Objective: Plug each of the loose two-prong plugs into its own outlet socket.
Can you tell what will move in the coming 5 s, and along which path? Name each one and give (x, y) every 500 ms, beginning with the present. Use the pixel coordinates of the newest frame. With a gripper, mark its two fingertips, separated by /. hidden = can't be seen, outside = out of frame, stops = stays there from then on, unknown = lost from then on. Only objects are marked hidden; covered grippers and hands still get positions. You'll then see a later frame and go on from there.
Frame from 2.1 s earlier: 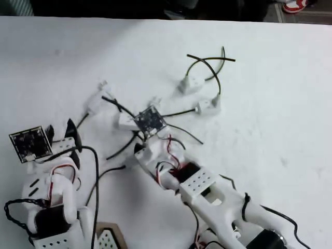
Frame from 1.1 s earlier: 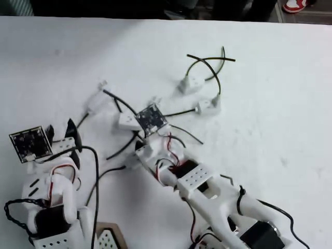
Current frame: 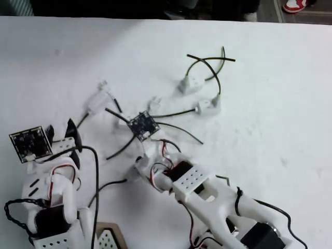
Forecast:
white outlet socket with black cord: (139, 172) (139, 172) (139, 172) (139, 172) (153, 130) (193, 105) (195, 102) (197, 99) (198, 97) stops
white two-prong plug with black cord: (146, 159) (146, 160) (146, 162) (146, 162) (160, 122) (204, 96) (206, 94) (207, 92) (209, 90) stops
left gripper: (51, 125)/(70, 119) (51, 125)/(70, 119) (51, 125)/(70, 119) (51, 125)/(70, 119) (51, 125)/(70, 119) (51, 125)/(70, 119) (51, 125)/(71, 119) (51, 124)/(71, 120) (60, 123)/(79, 122) (83, 120)/(97, 129) (106, 118)/(116, 135)
right gripper: (139, 158)/(150, 153) (140, 161)/(151, 155) (140, 163)/(151, 157) (140, 162)/(151, 156) (154, 125)/(166, 119) (198, 97)/(210, 94) (199, 95)/(212, 92) (201, 94)/(213, 90) (202, 93)/(214, 90) (203, 95)/(215, 92) (203, 96)/(216, 94)

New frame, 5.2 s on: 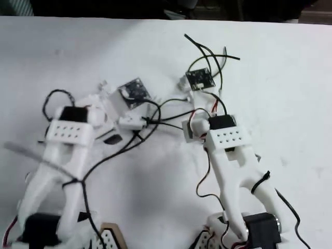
white outlet socket with black cord: (132, 121) (132, 122) (130, 115) (123, 129) (135, 156) (144, 170) (142, 172) (144, 170) (145, 169) (142, 164) (139, 160)
left gripper: (115, 117)/(123, 137) (126, 114)/(132, 133) (127, 107)/(133, 123) (122, 121)/(128, 136) (132, 149)/(139, 163) (140, 163)/(147, 177) (139, 165)/(146, 179) (141, 163)/(148, 178) (142, 161)/(149, 176) (138, 153)/(147, 169) (131, 141)/(141, 158)
right gripper: (203, 97)/(216, 94) (203, 97)/(216, 94) (203, 97)/(216, 94) (202, 97)/(219, 94) (210, 100)/(229, 98) (222, 103)/(240, 101) (226, 103)/(244, 102) stops

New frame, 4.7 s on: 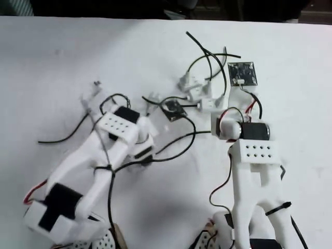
white outlet socket with black cord: (141, 162) (137, 158) (134, 156) (135, 156) (137, 157) (147, 162) (146, 163) stops
left gripper: (136, 148)/(146, 165) (128, 136)/(138, 153) (122, 129)/(132, 145) (126, 139)/(136, 156) (132, 149)/(142, 165) (141, 155)/(151, 170) (116, 145)/(129, 157) (92, 136)/(107, 143) (81, 134)/(96, 140) (80, 138)/(95, 143) (79, 142)/(93, 146)
right gripper: (226, 103)/(244, 102) (225, 104)/(242, 103) (224, 105)/(241, 103) (224, 105)/(241, 104) (224, 105)/(241, 104) (224, 105)/(241, 104) (217, 107)/(235, 104) (211, 108)/(229, 105) (195, 108)/(213, 104) (173, 107)/(191, 103) (151, 106)/(169, 101)

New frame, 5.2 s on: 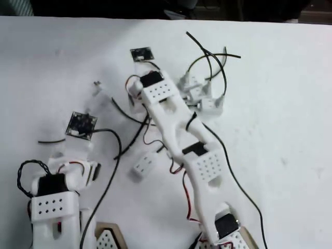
white two-prong plug with black cord: (153, 102) (152, 101) (152, 101) (143, 98) (133, 89) (142, 72) (165, 92) (188, 113) (180, 132) (183, 137) (184, 136)
right gripper: (142, 106)/(160, 100) (144, 105)/(159, 100) (145, 105)/(158, 101) (137, 100)/(149, 96) (127, 91)/(139, 87) (136, 74)/(148, 69) (159, 94)/(171, 91) (182, 115)/(195, 113) (173, 133)/(186, 131) (179, 137)/(190, 132) (195, 141)/(193, 128)

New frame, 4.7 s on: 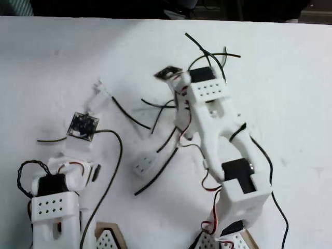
white two-prong plug with black cord: (184, 136) (184, 136) (183, 137) (180, 138) (189, 151) (201, 162) (189, 153) (187, 156) (187, 157) (186, 159) (187, 161)
right gripper: (190, 139)/(192, 128) (198, 143)/(195, 128) (188, 147)/(186, 130) (182, 146)/(180, 132) (190, 158)/(188, 145) (200, 169)/(200, 156) (186, 159)/(192, 148) (184, 161)/(190, 150) (185, 162)/(190, 151) (184, 165)/(189, 154) (185, 167)/(190, 156)

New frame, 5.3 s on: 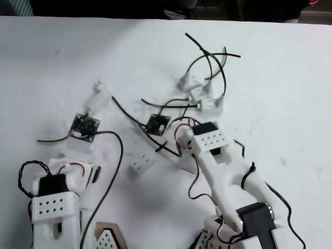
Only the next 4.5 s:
white two-prong plug with black cord: (189, 162) (190, 165) (191, 166) (193, 167) (193, 167) (193, 167) (193, 165) (193, 170) (191, 171) (187, 171)
right gripper: (187, 168)/(192, 157) (188, 170)/(194, 159) (189, 172)/(195, 160) (190, 172)/(197, 161) (190, 174)/(198, 161) (191, 174)/(199, 162) (190, 172)/(197, 160) (191, 176)/(197, 165) (190, 177)/(196, 166) (186, 177)/(193, 166)

